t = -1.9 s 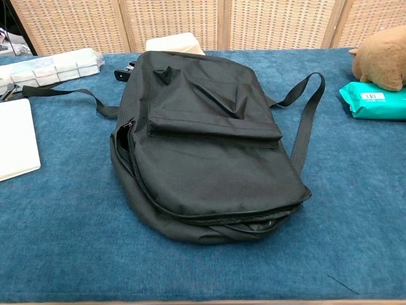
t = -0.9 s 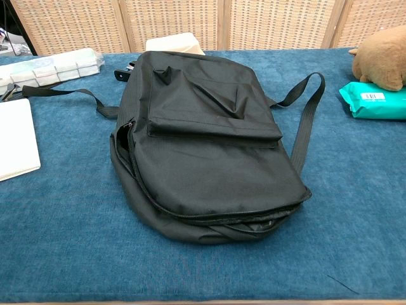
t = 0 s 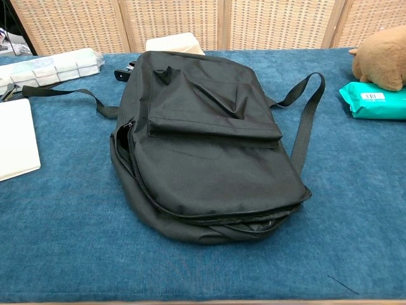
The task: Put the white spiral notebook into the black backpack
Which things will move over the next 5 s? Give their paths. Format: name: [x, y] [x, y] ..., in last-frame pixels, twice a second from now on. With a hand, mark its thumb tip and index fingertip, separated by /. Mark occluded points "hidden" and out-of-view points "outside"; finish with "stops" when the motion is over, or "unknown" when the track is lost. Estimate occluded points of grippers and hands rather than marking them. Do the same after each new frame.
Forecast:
white spiral notebook: [8, 140] [8, 140] [9, 136] [12, 129] [16, 123] [21, 117] [23, 114] [23, 100] [22, 81] [24, 76] [23, 77]
right robot hand: outside outside outside outside outside outside outside outside outside [361, 208]/[311, 147] [316, 222]/[270, 169]

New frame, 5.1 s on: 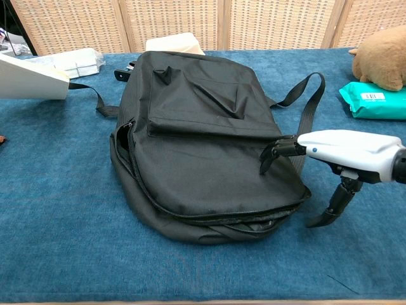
white spiral notebook: [23, 78] [21, 79] [21, 79] [20, 79] [19, 80] [19, 81] [21, 80] [25, 87] [109, 50] [168, 62] [190, 79]
black backpack: [204, 147] [204, 147] [204, 147] [203, 147] [203, 147] [202, 147] [204, 146] [206, 139] stops
left robot hand: outside outside outside outside outside outside outside outside outside [63, 0]/[101, 0] [75, 0]/[114, 0]
right robot hand: [307, 225]/[261, 173] [286, 220]/[247, 165] [265, 216]/[230, 167] [252, 198]/[230, 169] [244, 168]/[234, 158] [232, 119]/[223, 109] [239, 76]/[234, 63] [242, 61]/[239, 51] [243, 65]/[241, 53] [251, 66]/[248, 56] [248, 64]/[243, 53]

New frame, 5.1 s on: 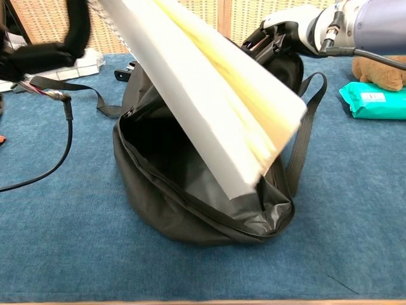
white spiral notebook: [193, 83] [180, 105] [188, 138] [193, 158] [185, 133] [192, 128] [201, 126] [207, 120] [205, 113] [202, 116] [199, 118]
black backpack: [206, 140] [207, 140] [208, 138] [209, 133] [205, 126] [204, 127] [204, 123] [204, 121] [204, 119] [205, 118] [207, 116]
left robot hand: [77, 0]/[117, 0] [114, 39]/[148, 45] [130, 81]/[160, 90] [136, 121]/[160, 129] [136, 117]/[154, 116] [152, 120]/[168, 115] [164, 132]/[181, 125] [175, 126]/[191, 118] [177, 121]/[192, 113] [169, 138]/[194, 110] [146, 141]/[184, 65]
right robot hand: [247, 64]/[241, 52] [238, 58]/[235, 48] [238, 49]/[235, 39] [238, 43]/[235, 32] [240, 50]/[237, 39] [232, 51]/[229, 39] [224, 38]/[221, 26] [221, 34]/[218, 21] [226, 36]/[222, 24] [236, 37]/[233, 25] [253, 42]/[250, 29]

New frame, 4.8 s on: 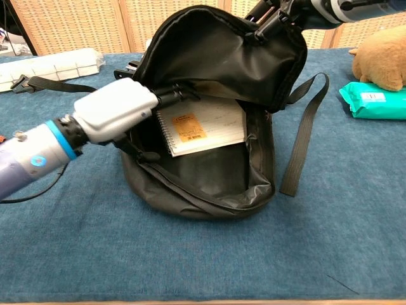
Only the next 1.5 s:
black backpack: [207, 115] [207, 119] [202, 131] [200, 133]
left robot hand: [159, 157]/[200, 98] [118, 108]/[149, 25] [60, 38]/[73, 0] outside
right robot hand: [247, 37]/[244, 25] [259, 53]/[255, 40] [250, 98]/[241, 74] [235, 166]/[208, 102]

